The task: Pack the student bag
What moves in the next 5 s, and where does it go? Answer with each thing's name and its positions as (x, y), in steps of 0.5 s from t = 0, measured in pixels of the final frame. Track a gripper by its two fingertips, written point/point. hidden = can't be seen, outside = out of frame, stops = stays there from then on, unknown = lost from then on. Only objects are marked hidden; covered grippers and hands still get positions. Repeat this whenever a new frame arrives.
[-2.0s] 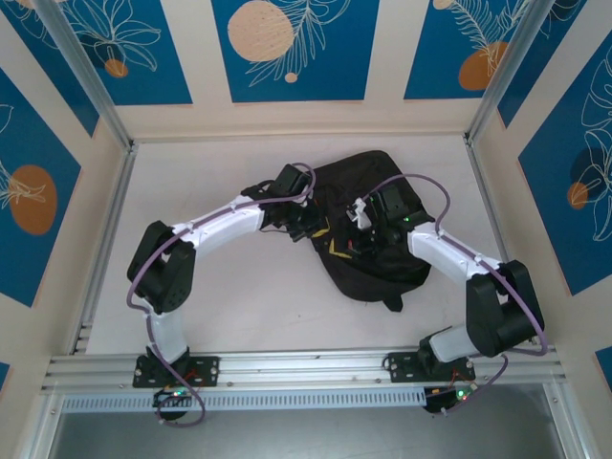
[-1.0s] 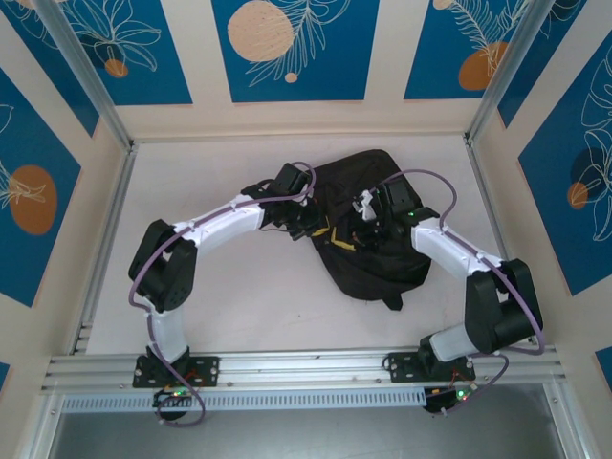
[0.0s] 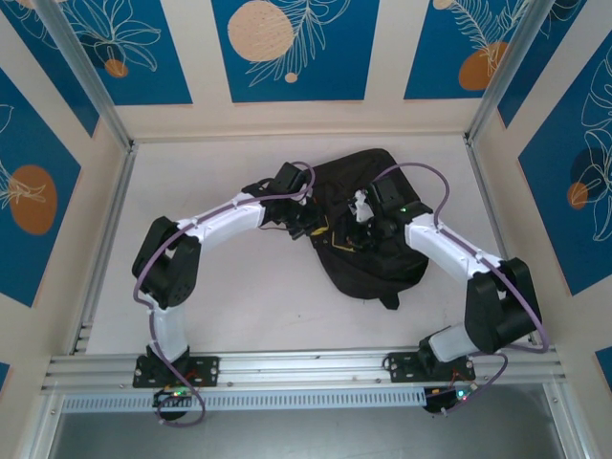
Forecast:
black backpack: (367, 223) (367, 222) (365, 221) (365, 219) (366, 219) (366, 218) (365, 215) (361, 215) (361, 215) (360, 212) (360, 208)
robot's left gripper: (326, 230)/(326, 230) (326, 229)/(326, 229) (324, 227)/(324, 227) (323, 224)/(323, 224) (325, 224)/(325, 224) (326, 226)/(326, 226) (324, 225)/(324, 225) (315, 216)/(315, 216) stops
robot's right gripper: (333, 243)/(337, 244) (327, 247)/(333, 249) (324, 244)/(329, 246) (317, 235)/(323, 239) (325, 237)/(328, 239) (323, 239)/(332, 241) (326, 240)/(326, 240) (337, 256)/(337, 256) (327, 251)/(339, 254) (316, 236)/(323, 238) (321, 234)/(321, 234)

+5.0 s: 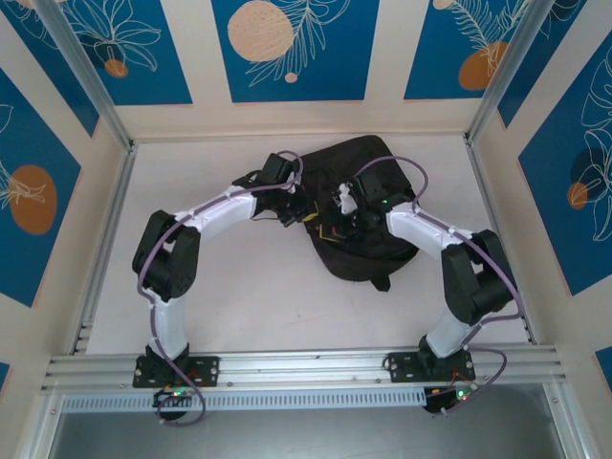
black backpack: (360, 208) (359, 208) (349, 205) (347, 205) (347, 205) (347, 205) (347, 205) (347, 205) (345, 204) (337, 201) (337, 200)
robot's left gripper: (316, 215)/(316, 215) (314, 213)/(314, 213) (299, 191)/(299, 191) (294, 223)/(310, 217) (304, 231)/(305, 231) (304, 233)/(304, 233) (304, 233)/(304, 233) (304, 234)/(304, 234) (295, 229)/(295, 229) (278, 211)/(278, 211) (269, 223)/(287, 216)
robot's right gripper: (322, 235)/(322, 235) (333, 250)/(333, 250) (348, 273)/(348, 273) (332, 242)/(332, 242) (322, 235)/(322, 235) (308, 235)/(316, 238) (312, 243)/(320, 248) (308, 250)/(309, 251) (315, 261)/(315, 261) (346, 267)/(346, 267) (320, 262)/(320, 262)

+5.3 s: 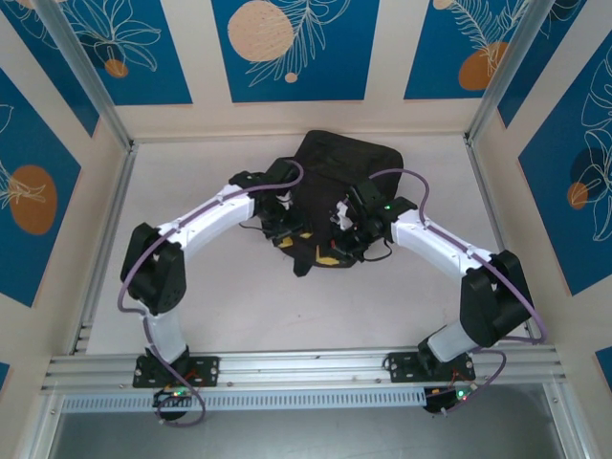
black backpack: (338, 199) (334, 197) (329, 196) (326, 196) (326, 196) (326, 197) (325, 198) (324, 199) (323, 200) (325, 206) (327, 214)
robot's left gripper: (291, 242)/(305, 236) (284, 238)/(284, 238) (267, 231)/(267, 231) (274, 246)/(292, 238) (288, 246)/(288, 246) (285, 247)/(285, 247) (281, 249)/(281, 249) (279, 251)/(279, 251) (280, 252)/(280, 252) (295, 263)/(295, 263) (306, 292)/(321, 292)
robot's right gripper: (318, 259)/(318, 259) (332, 263)/(332, 264) (348, 245)/(348, 245) (339, 253)/(339, 253) (342, 254)/(342, 254) (355, 246)/(355, 246) (361, 240)/(361, 240) (368, 227)/(368, 228) (373, 219)/(373, 219) (370, 213)/(388, 220) (395, 237)/(417, 246)

